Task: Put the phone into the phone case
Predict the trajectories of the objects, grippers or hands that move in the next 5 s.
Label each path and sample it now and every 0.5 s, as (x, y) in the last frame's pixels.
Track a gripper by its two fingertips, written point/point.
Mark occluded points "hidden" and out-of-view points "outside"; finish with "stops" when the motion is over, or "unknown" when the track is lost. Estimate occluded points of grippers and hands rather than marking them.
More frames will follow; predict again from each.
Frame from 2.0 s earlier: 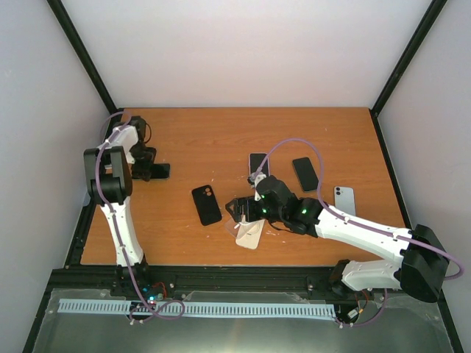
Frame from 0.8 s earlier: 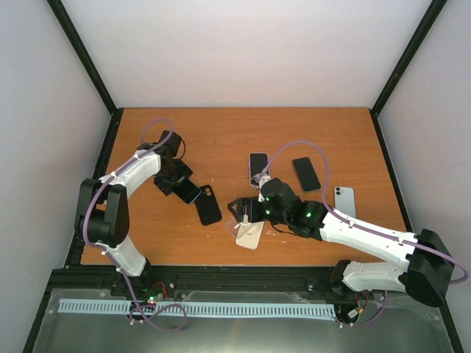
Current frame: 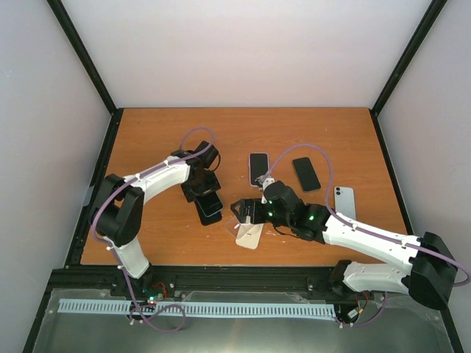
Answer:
black phone: (206, 197) (206, 201) (205, 201) (205, 203) stops
robot's left gripper: (196, 198)/(214, 189) (193, 200)/(212, 193) (193, 201)/(212, 195) (192, 201)/(211, 196) (193, 202)/(213, 198) (192, 204)/(213, 200) (189, 204)/(213, 198) (180, 201)/(195, 191) (184, 204)/(197, 195) (191, 206)/(198, 201) (193, 208)/(197, 205)
robot's right gripper: (232, 206)/(255, 204) (232, 206)/(255, 204) (232, 205)/(255, 204) (232, 206)/(255, 204) (232, 205)/(255, 204) (232, 206)/(254, 204) (232, 206)/(254, 205) (226, 201)/(240, 199) (209, 199)/(218, 198) (207, 207)/(215, 206) (206, 205)/(213, 206)

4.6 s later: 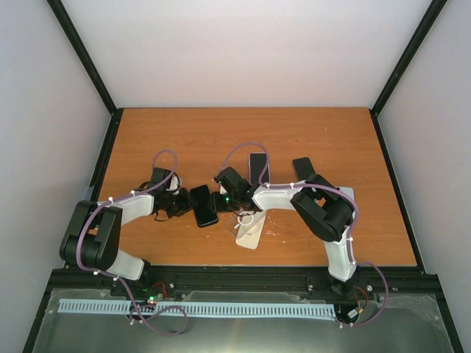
black phone: (204, 206) (202, 206) (200, 209) (199, 212) (199, 215) (199, 217) (198, 217) (204, 212) (210, 205) (214, 199) (218, 193)
black phone case: (204, 206) (202, 206) (200, 209) (199, 212) (199, 215) (199, 217) (198, 217) (204, 212) (210, 205) (214, 199) (218, 193)
robot's left gripper: (192, 207)/(197, 203) (193, 210)/(197, 206) (191, 213)/(198, 207) (190, 216)/(198, 210) (190, 222)/(199, 215) (191, 223)/(200, 216) (191, 223)/(201, 216) (188, 214)/(201, 204) (192, 190)/(199, 184) (200, 187)/(200, 186) (198, 184)/(201, 181)
robot's right gripper: (206, 207)/(213, 207) (205, 204)/(212, 206) (202, 203)/(208, 205) (201, 206)/(207, 209) (198, 206)/(204, 211) (200, 213)/(203, 215) (200, 213)/(202, 215) (207, 210)/(208, 210) (223, 197)/(223, 197) (226, 194)/(226, 193) (225, 195)/(226, 194)

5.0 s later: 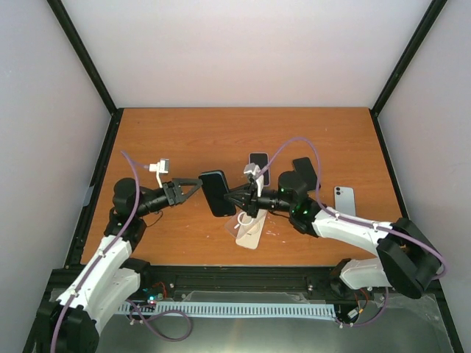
robot's left gripper: (200, 184)/(201, 182) (190, 175)/(197, 170) (200, 170)/(201, 170) (205, 172)/(205, 172) (207, 173)/(207, 173) (212, 178)/(212, 178) (214, 170)/(214, 170) (216, 174)/(216, 174) (217, 173)/(217, 173) (208, 162)/(216, 158) (200, 171)/(206, 173)
robot's right gripper: (225, 195)/(226, 194) (221, 198)/(222, 196) (223, 195)/(224, 193) (224, 194)/(225, 193) (224, 196)/(226, 194) (225, 195)/(226, 193) (226, 195)/(227, 193) (225, 196)/(227, 194) (224, 197)/(227, 195) (225, 199)/(227, 198) (233, 206)/(234, 204)

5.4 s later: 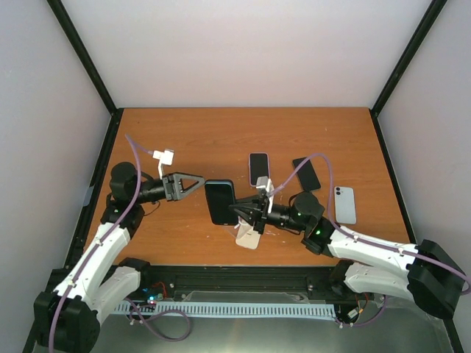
black phone: (222, 202) (217, 200) (218, 202) (219, 203) (220, 207) (222, 209) (222, 206) (221, 204) (221, 197) (218, 176) (219, 179)
black phone case: (222, 202) (217, 200) (218, 202) (219, 203) (220, 207) (222, 209) (222, 206) (221, 204) (221, 197) (218, 176) (219, 179)
robot's left gripper: (204, 180)/(205, 182) (205, 185)/(205, 186) (208, 185)/(207, 186) (208, 186)/(208, 187) (207, 186)/(207, 187) (208, 187)/(208, 188) (208, 185)/(208, 186) (208, 183)/(208, 184) (207, 182)/(210, 181) (206, 196)/(208, 194) (208, 193)/(208, 193)
robot's right gripper: (230, 205)/(230, 203) (224, 202)/(225, 200) (222, 198)/(224, 193) (220, 185)/(221, 184) (219, 189)/(220, 188) (223, 183)/(225, 182) (222, 183)/(226, 180) (225, 205)/(228, 203) (225, 201)/(226, 201) (220, 178)/(221, 179) (221, 177)/(224, 178)

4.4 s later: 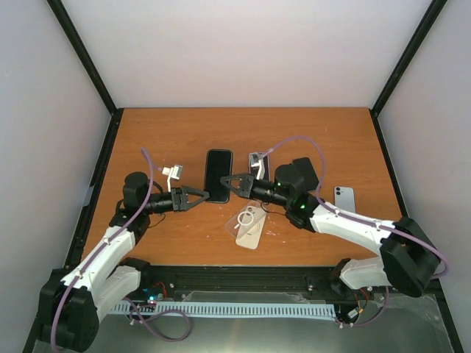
black phone: (218, 176) (219, 179) (220, 182) (221, 185) (221, 182) (219, 180) (210, 183) (207, 189) (205, 193) stops
black phone case: (218, 176) (219, 179) (220, 182) (221, 185) (221, 182) (219, 180) (210, 183) (207, 189) (205, 193) stops
robot's left gripper: (206, 197)/(208, 195) (208, 192)/(208, 192) (208, 199)/(208, 199) (208, 201)/(208, 201) (208, 199)/(208, 199) (208, 195)/(208, 195) (201, 197)/(202, 196) (199, 203)/(200, 202) (191, 204)/(202, 196) (185, 200)/(203, 192) (212, 208)/(233, 208)
robot's right gripper: (222, 180)/(223, 180) (221, 177)/(222, 178) (232, 157)/(235, 159) (232, 157)/(236, 159) (233, 162)/(234, 163) (234, 162)/(237, 163) (242, 168)/(259, 174) (259, 181)/(282, 186) (267, 187)/(290, 190) (279, 195)/(295, 199) (301, 190)/(317, 195)

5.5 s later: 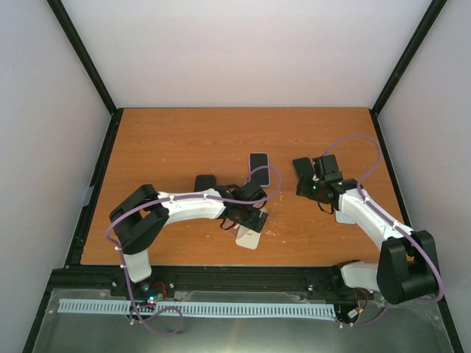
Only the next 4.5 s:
clear phone case with white ring: (245, 218) (244, 218) (245, 217) (248, 216) (251, 215) (248, 213) (239, 214) (231, 216) (226, 218) (221, 218)
robot's left gripper: (239, 212)/(262, 223) (240, 212)/(255, 219) (227, 212)/(241, 216) (223, 221)/(235, 221) (238, 226)/(244, 225) (240, 226)/(250, 225) (229, 226)/(243, 224) (208, 221)/(225, 215) (201, 223)/(218, 215) (199, 226)/(218, 220)
robot's right gripper: (298, 186)/(314, 191) (292, 193)/(306, 198) (274, 205)/(286, 210) (253, 214)/(264, 219) (248, 212)/(259, 219) (245, 211)/(254, 219) (240, 211)/(244, 215) (224, 213)/(228, 217) (227, 203)/(236, 206) (273, 172)/(294, 172)

